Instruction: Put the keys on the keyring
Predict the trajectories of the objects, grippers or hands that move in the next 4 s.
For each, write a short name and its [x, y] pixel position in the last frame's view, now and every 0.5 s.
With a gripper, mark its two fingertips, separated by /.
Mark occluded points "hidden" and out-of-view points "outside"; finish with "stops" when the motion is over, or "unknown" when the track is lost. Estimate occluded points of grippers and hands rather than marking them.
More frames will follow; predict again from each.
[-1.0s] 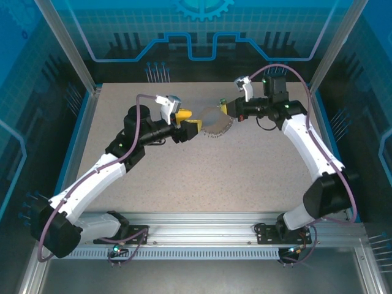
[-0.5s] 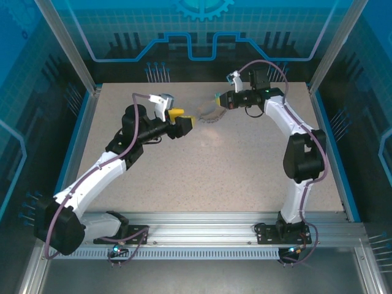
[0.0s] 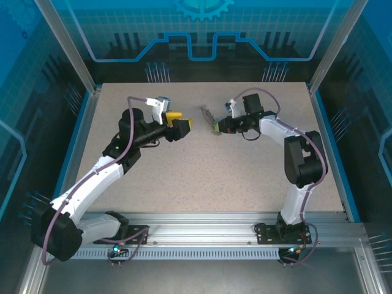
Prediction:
metal keyring plate with small rings: [209, 118] [210, 131] [210, 139] stops
key with green tag: [216, 131] [218, 146] [215, 158] [214, 163] stops
robot's left gripper: [181, 115]/[192, 120] [181, 117]/[191, 123] [179, 122]/[189, 128] [169, 121]/[185, 128] [132, 123]/[155, 126] [121, 133]/[143, 133] [130, 141]/[150, 142] [130, 135]/[150, 136] [130, 135]/[150, 136]
robot's right gripper: [216, 128]/[217, 128] [217, 146]/[218, 146] [217, 152]/[226, 153] [240, 138]/[259, 139] [276, 136]/[298, 144] [275, 138]/[296, 144] [260, 141]/[280, 141] [255, 136]/[276, 134] [254, 137]/[275, 134]

